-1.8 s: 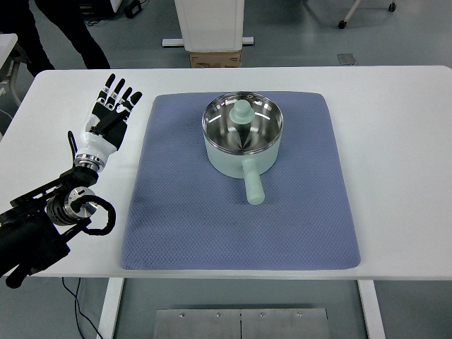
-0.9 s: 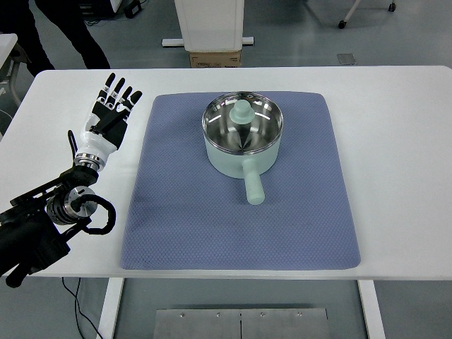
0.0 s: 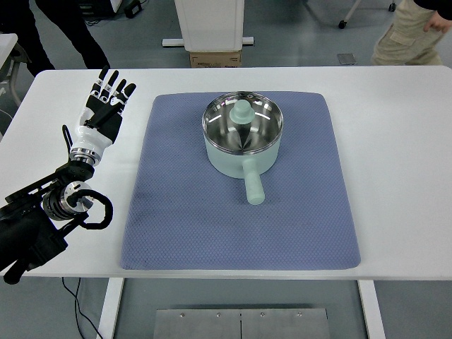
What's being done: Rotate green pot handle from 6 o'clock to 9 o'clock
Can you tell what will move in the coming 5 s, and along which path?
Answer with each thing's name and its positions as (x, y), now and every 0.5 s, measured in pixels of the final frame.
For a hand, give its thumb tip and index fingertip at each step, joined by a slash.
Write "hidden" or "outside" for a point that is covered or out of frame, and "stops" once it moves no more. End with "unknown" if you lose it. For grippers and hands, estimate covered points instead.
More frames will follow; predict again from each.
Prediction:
black and white robot hand: (134, 85)/(107, 66) (128, 74)/(101, 46) (132, 62)/(111, 13) (165, 74)/(160, 0) (214, 110)/(234, 14) (240, 174)/(298, 83) (245, 199)/(313, 137) (250, 223)/(328, 190) (239, 230)/(317, 213) (224, 232)/(299, 225) (210, 225)/(281, 225)

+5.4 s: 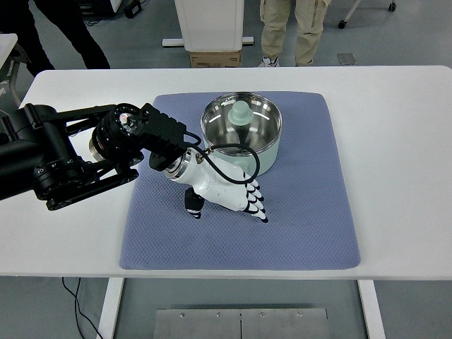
green pot with lid: (242, 139) (240, 139) (239, 139) (237, 139) (234, 138) (232, 138) (230, 137) (228, 135) (223, 134) (221, 132) (219, 131)
black and white robot hand: (198, 218)/(267, 221) (187, 212)/(254, 217) (181, 204)/(248, 211) (171, 199)/(237, 211) (161, 189)/(226, 204) (151, 194)/(217, 209) (143, 188)/(209, 204) (133, 186)/(198, 204) (120, 178)/(184, 196) (110, 167)/(174, 185) (100, 155)/(164, 173)

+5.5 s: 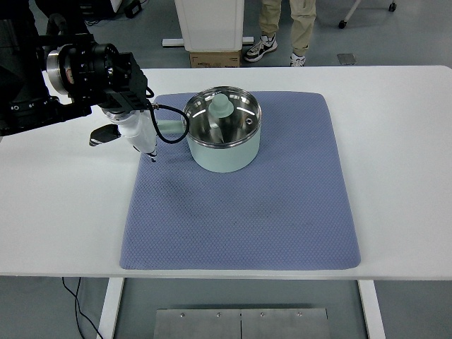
black and white robot hand: (91, 144)/(155, 161) (164, 165)/(237, 151) (237, 185)/(320, 141) (252, 148)/(313, 100) (228, 71)/(246, 37) (199, 32)/(183, 0) (168, 43)/(137, 3) (153, 53)/(120, 25) (138, 62)/(103, 47) (136, 71)/(102, 59) (143, 79)/(112, 64)

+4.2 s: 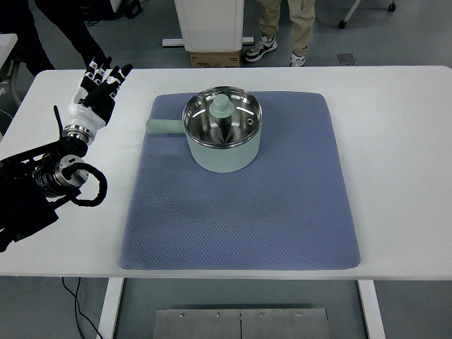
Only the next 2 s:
black and white robot hand: (131, 66)/(96, 56) (139, 74)/(106, 61) (146, 82)/(116, 66) (154, 80)/(125, 63) (159, 79)/(129, 61)

